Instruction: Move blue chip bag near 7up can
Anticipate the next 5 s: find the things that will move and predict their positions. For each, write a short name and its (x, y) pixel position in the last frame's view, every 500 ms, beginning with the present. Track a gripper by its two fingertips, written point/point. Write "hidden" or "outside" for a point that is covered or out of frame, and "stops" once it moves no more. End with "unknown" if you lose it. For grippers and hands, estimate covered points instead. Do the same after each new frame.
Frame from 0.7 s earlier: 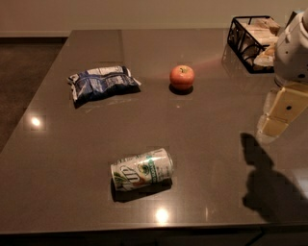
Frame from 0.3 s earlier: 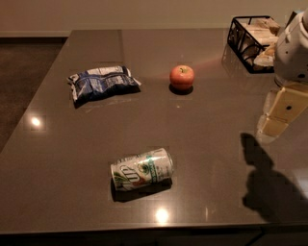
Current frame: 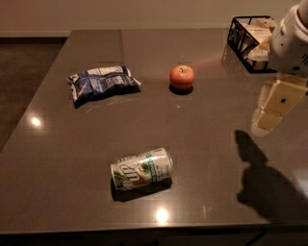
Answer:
robot gripper: (259, 133)/(250, 57) (230, 112)/(222, 44) (195, 100)/(190, 38) (160, 94)/(159, 38) (137, 93)/(138, 44) (120, 95)/(122, 52) (114, 99)/(116, 59) (111, 99)/(113, 66) (111, 94)/(113, 76) (112, 90)/(113, 82) (113, 86)/(114, 79)

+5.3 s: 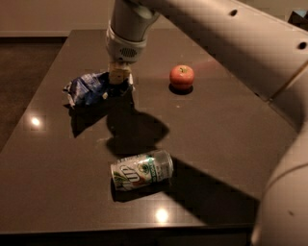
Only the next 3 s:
blue chip bag: (98, 89) (105, 100) (113, 110) (122, 119) (128, 124) (132, 128) (135, 133)
robot gripper: (115, 88)/(116, 81) (124, 98)/(125, 91) (133, 107)/(134, 99) (143, 116)/(143, 108) (150, 122)/(150, 113) (154, 126)/(152, 112) (155, 133)/(150, 102)

